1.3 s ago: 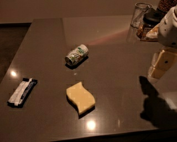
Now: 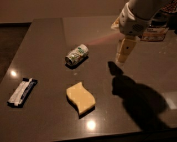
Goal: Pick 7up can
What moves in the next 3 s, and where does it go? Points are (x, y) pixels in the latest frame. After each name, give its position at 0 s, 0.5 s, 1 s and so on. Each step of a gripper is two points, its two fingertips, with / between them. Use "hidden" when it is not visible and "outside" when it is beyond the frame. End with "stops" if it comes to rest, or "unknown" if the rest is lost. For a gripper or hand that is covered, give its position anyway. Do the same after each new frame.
robot gripper: (119, 65)/(118, 59) (105, 62)/(103, 56) (90, 60)/(88, 53) (88, 62)/(82, 54) (87, 65)/(76, 54) (85, 65)/(73, 54) (84, 61)/(76, 53)

